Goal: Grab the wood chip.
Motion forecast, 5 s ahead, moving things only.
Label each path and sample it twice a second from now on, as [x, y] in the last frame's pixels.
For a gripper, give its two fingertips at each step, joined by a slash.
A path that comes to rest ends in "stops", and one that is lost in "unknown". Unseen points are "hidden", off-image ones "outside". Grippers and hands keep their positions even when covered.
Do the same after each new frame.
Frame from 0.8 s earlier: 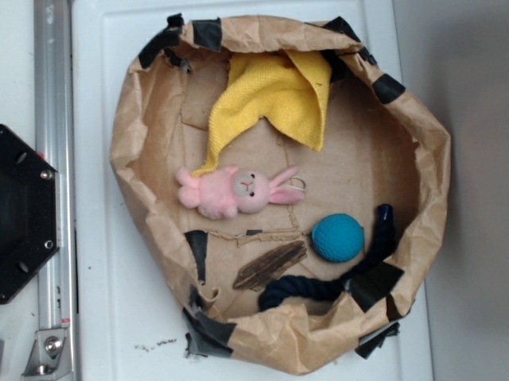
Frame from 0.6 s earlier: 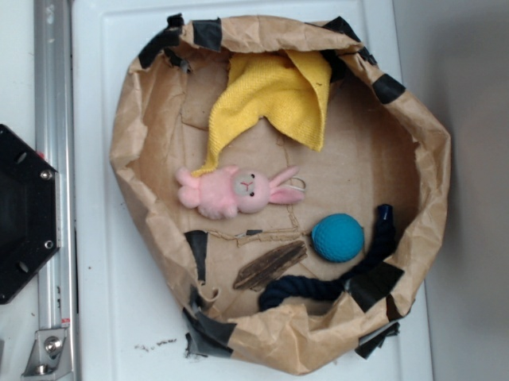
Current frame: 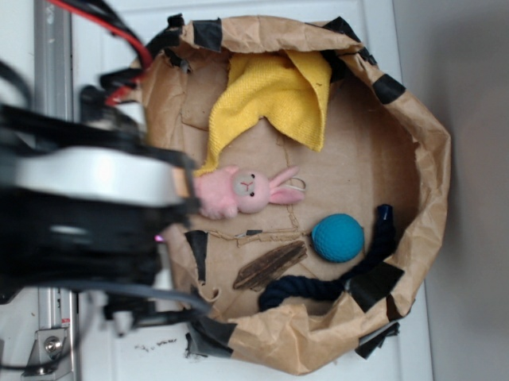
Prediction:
dark blue rope: [342, 271] [342, 271] [342, 271] [342, 271] [342, 271] [346, 267] [352, 260] stops
black robot gripper: [139, 147]/[147, 274] [230, 155]/[230, 265] [247, 155]/[245, 262] [263, 155]/[261, 259] [269, 194]/[263, 279] [280, 229]/[270, 290] [286, 234]/[278, 278] [284, 242]/[280, 266] [286, 239]/[282, 266] [292, 241]/[289, 272] [256, 194]/[248, 278]

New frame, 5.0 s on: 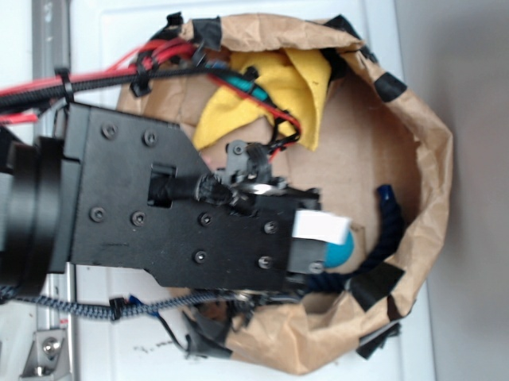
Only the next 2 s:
black robot gripper: [256, 194]/[248, 278] [267, 202]/[258, 284] [278, 210]/[268, 290] [274, 224]/[266, 271] [280, 187]/[277, 214]

